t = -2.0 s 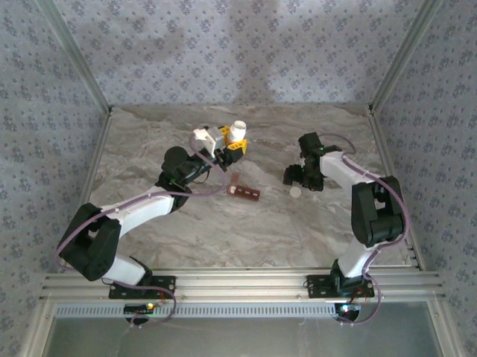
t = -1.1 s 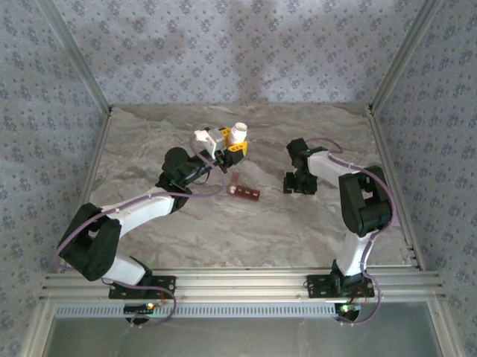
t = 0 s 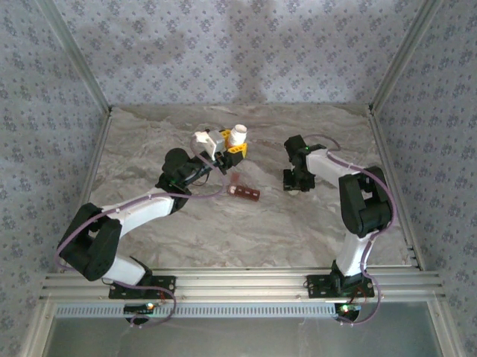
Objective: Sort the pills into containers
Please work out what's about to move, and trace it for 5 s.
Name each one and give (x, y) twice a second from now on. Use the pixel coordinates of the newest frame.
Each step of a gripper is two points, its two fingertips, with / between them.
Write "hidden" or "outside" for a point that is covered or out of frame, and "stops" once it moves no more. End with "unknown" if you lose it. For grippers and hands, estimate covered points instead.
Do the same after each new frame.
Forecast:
white pill bottle: (237, 136) (237, 138) (236, 140) (239, 145) (244, 148) (247, 149) (250, 151) (251, 153) (251, 158) stops
white bottle cap: (294, 190) (291, 176) (288, 162) (283, 151) (272, 137) (266, 141) (259, 144) (257, 147) (258, 152) stops
robot's left gripper: (237, 134)/(245, 143) (237, 137)/(244, 146) (236, 140)/(243, 147) (239, 145)/(246, 153) (244, 147)/(249, 156) (248, 149)/(253, 158) (249, 150)/(254, 159) (250, 152)/(255, 162) (251, 156)/(255, 166) (250, 160)/(254, 170) (247, 159)/(252, 169)
robot's right gripper: (290, 189)/(298, 189) (288, 174)/(296, 175) (286, 161)/(294, 161) (281, 150)/(288, 151) (269, 135)/(277, 136) (260, 143)/(266, 143) (256, 144)/(263, 145) (255, 147)/(262, 148) (256, 153)/(262, 154) (254, 157)/(260, 158) (251, 155)/(257, 158)

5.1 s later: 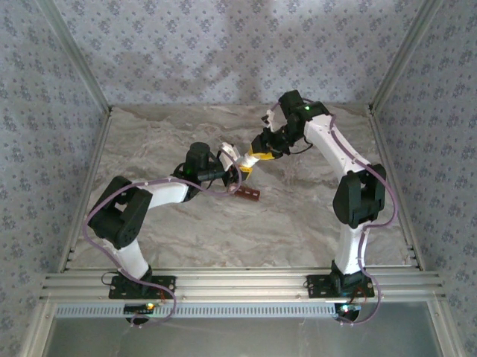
robot's right gripper: (251, 155)/(257, 158) (248, 155)/(257, 159) (244, 151)/(258, 157) (253, 132)/(267, 143) (273, 129)/(287, 135) (263, 136)/(278, 138) (254, 145)/(268, 146) (254, 147)/(266, 148) (253, 148)/(261, 149) (251, 151)/(259, 153) (253, 150)/(261, 153)

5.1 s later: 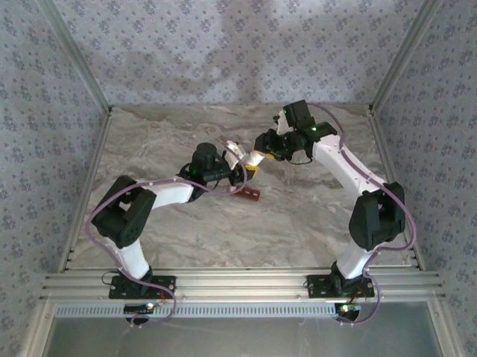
robot's right gripper: (254, 150)/(262, 154) (255, 150)/(264, 155) (252, 144)/(266, 153) (261, 134)/(278, 145) (263, 138)/(280, 138) (254, 150)/(270, 148) (253, 152)/(267, 150) (254, 152)/(264, 151) (253, 151)/(262, 151) (252, 153)/(261, 157) (249, 148)/(262, 154)

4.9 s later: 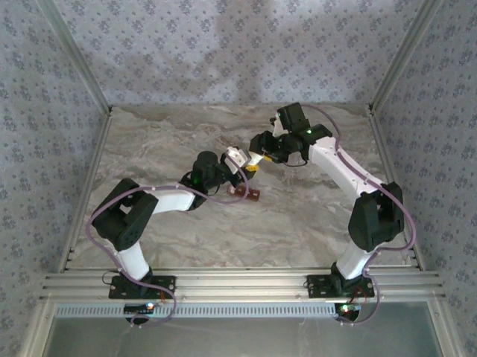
robot's right gripper: (251, 150)/(261, 156) (254, 138)/(271, 148) (260, 140)/(276, 141) (255, 151)/(270, 150) (256, 152)/(264, 151) (253, 152)/(261, 154) (253, 150)/(261, 154) (258, 137)/(272, 147) (268, 136)/(283, 145) (261, 147)/(275, 150) (255, 150)/(267, 152)

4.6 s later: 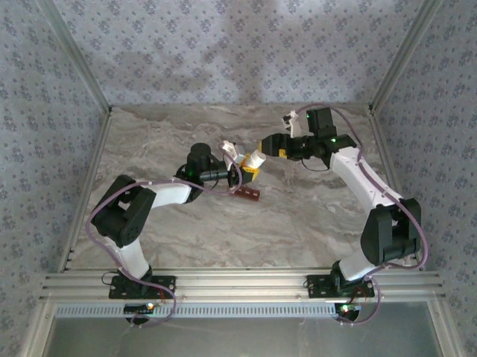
white pill bottle: (254, 161) (254, 161) (253, 161) (254, 161) (254, 161) (254, 158) (255, 152) (255, 146) (253, 144) (248, 144) (247, 149)
white bottle cap: (259, 156) (259, 156) (259, 156) (259, 156) (259, 156) (259, 153) (259, 147) (259, 141) (257, 139) (253, 139) (252, 144)
robot's left gripper: (255, 161)/(258, 170) (255, 160)/(259, 169) (255, 160)/(259, 169) (255, 161)/(259, 170) (253, 163)/(258, 171) (255, 156)/(260, 165) (251, 151)/(257, 159) (255, 143)/(261, 151) (254, 143)/(259, 151) (249, 144)/(254, 152) (249, 149)/(253, 157)
robot's right gripper: (259, 148)/(273, 152) (254, 150)/(266, 152) (253, 151)/(263, 153) (252, 153)/(259, 154) (251, 151)/(259, 155) (255, 145)/(269, 154) (269, 127)/(288, 141) (274, 114)/(292, 132) (272, 113)/(289, 131) (262, 127)/(279, 136) (251, 135)/(267, 139)

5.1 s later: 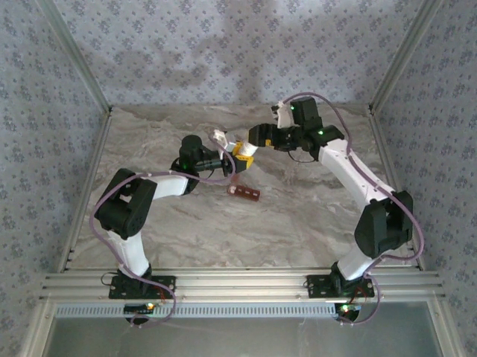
robot's right gripper: (248, 138)/(264, 142) (246, 139)/(258, 142) (245, 141)/(255, 143) (246, 142)/(253, 144) (245, 146)/(252, 149) (245, 139)/(253, 144) (265, 127)/(280, 133) (247, 140)/(263, 139) (246, 144)/(256, 142) (245, 144)/(252, 144) (244, 144)/(252, 143)

